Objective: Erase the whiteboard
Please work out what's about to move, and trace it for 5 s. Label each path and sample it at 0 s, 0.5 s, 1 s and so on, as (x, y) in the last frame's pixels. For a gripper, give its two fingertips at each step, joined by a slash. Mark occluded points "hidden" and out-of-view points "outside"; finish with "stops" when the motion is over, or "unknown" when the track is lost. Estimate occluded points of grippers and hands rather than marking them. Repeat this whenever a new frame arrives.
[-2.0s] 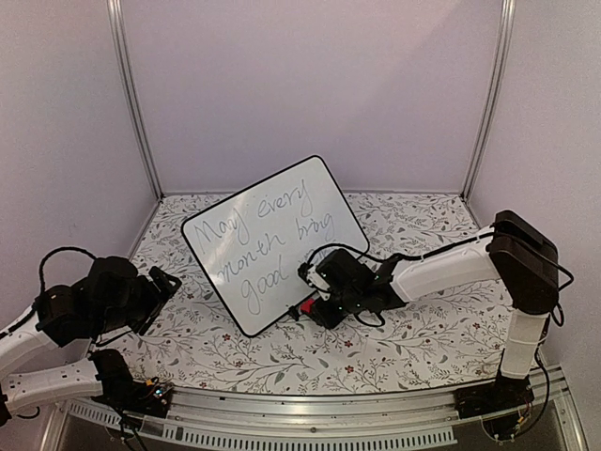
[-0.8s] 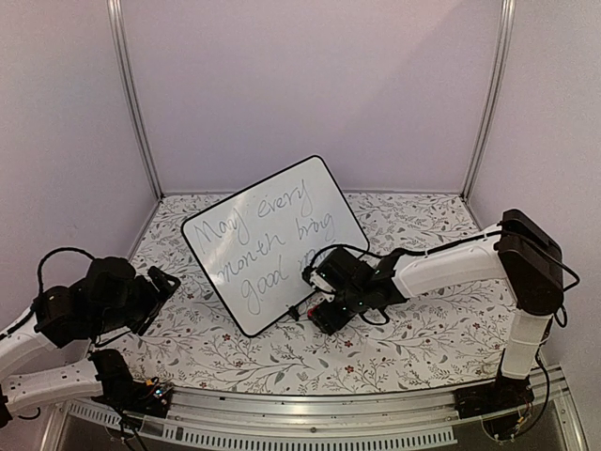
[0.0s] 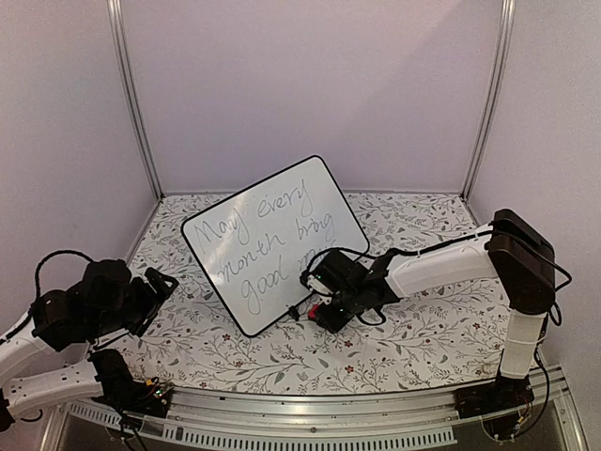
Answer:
robot's right gripper: (318, 323)/(330, 313) (313, 311)/(324, 301) (321, 317)/(334, 306) (320, 326)/(338, 310) (326, 326)/(342, 305) (327, 318)/(339, 297) (325, 316)/(335, 297) (326, 319)/(336, 299) (327, 321)/(336, 303) (326, 321)/(333, 305) (326, 321)/(331, 309)

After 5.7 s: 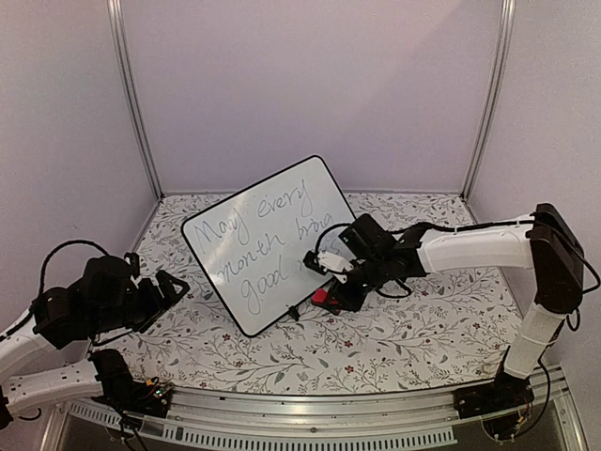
whiteboard with black frame: (277, 242) (277, 242) (277, 242) (277, 242) (277, 243) (279, 245) (282, 249) (285, 252) stops
red and black eraser: (327, 301) (329, 285) (329, 269) (320, 252) (302, 239) (277, 239) (253, 246) (234, 254) (222, 255) (223, 259) (224, 265)
robot's left gripper: (163, 308)/(188, 286) (150, 222)/(176, 196) (182, 187)/(199, 170) (209, 194)/(220, 186) (217, 201)/(222, 198) (229, 209)/(230, 208) (236, 214)/(236, 213) (239, 218)/(240, 217) stops
robot's right gripper: (325, 306)/(329, 299) (326, 287)/(333, 280) (324, 277)/(331, 270) (318, 259)/(326, 251) (297, 247)/(305, 239) (280, 234)/(288, 227) (248, 250)/(256, 241) (224, 268)/(232, 260) (219, 260)/(228, 253) (217, 257)/(226, 250) (230, 277)/(238, 271)

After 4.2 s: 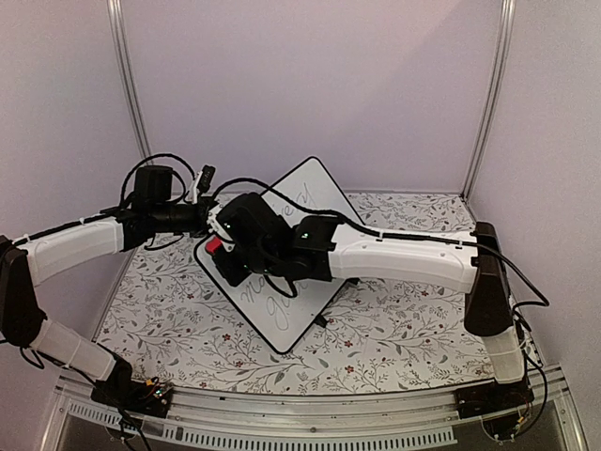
red and black eraser: (221, 254) (225, 264) (222, 266) (218, 267) (223, 273) (235, 283) (235, 274) (233, 263) (233, 255) (251, 269) (241, 260)
robot's right gripper: (217, 257)/(226, 250) (223, 269)/(232, 263) (235, 289)/(244, 282) (224, 279)/(233, 272) (210, 265)/(219, 257) (233, 286)/(241, 278) (235, 284)/(244, 277) (225, 253)/(234, 247) (231, 260)/(239, 254) (249, 274)/(257, 268) (236, 262)/(244, 256)

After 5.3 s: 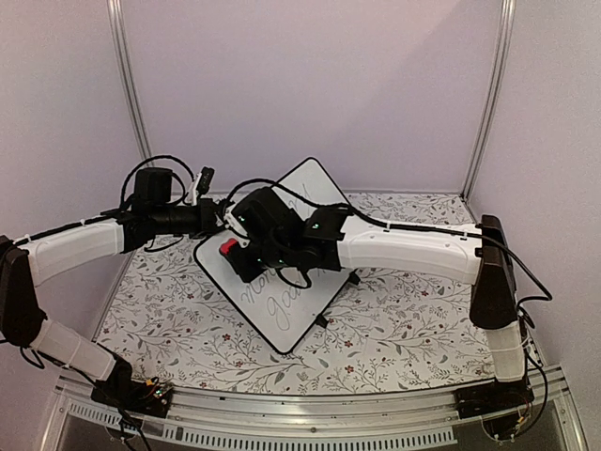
red and black eraser: (235, 254) (248, 267) (244, 251) (247, 250) (250, 247) (254, 246) (261, 253) (269, 266) (270, 266) (260, 243) (256, 234)
robot's right gripper: (232, 259)/(240, 254) (246, 272)/(254, 266) (242, 255)/(250, 249) (245, 254)/(254, 249) (256, 265)/(265, 259) (251, 246)/(260, 241) (259, 258)/(267, 252) (269, 278)/(277, 272) (270, 272)/(278, 266) (257, 244)/(266, 239) (253, 233)/(262, 228)

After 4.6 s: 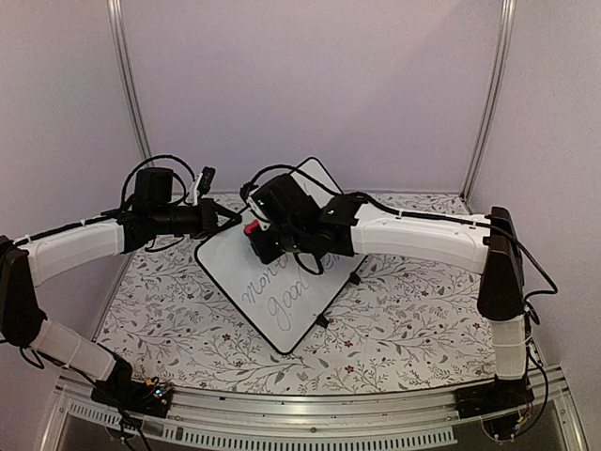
red and black eraser: (257, 237) (256, 232) (271, 246) (274, 260) (277, 271) (263, 241) (271, 258) (255, 250) (264, 263) (254, 261) (249, 264)
robot's right gripper: (255, 239)/(264, 234) (254, 233)/(262, 228) (272, 252)/(280, 247) (270, 267)/(278, 261) (275, 277)/(283, 271) (259, 245)/(268, 240) (266, 265)/(274, 260) (253, 256)/(261, 251) (262, 271)/(270, 266) (242, 263)/(250, 257) (242, 273)/(250, 267)

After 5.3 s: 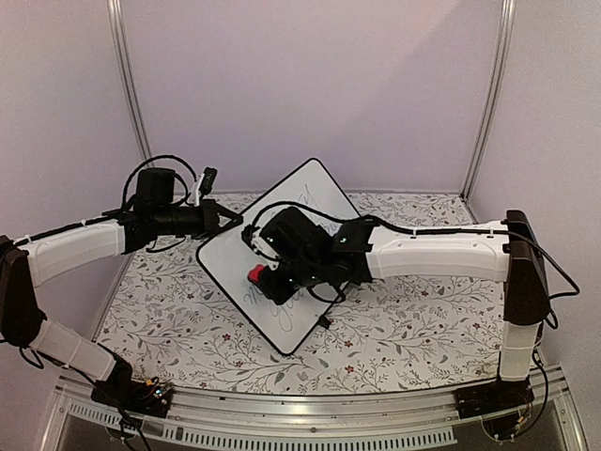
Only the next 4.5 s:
red and black eraser: (263, 280) (313, 249) (331, 234) (322, 238) (300, 226) (301, 216) (294, 228) (287, 243) (287, 249) (286, 252)
robot's left gripper: (241, 220)/(241, 220) (247, 220)/(248, 219) (244, 229)/(247, 227) (246, 220)/(257, 216) (258, 215)/(268, 211) (266, 212)/(270, 210) stops
robot's right gripper: (260, 285)/(268, 279) (322, 238)/(332, 234) (323, 238)/(332, 234) (325, 247)/(334, 243) (299, 239)/(307, 233) (295, 222)/(303, 217) (296, 235)/(304, 231) (279, 254)/(287, 248) (283, 259)/(291, 254) (279, 247)/(287, 243)

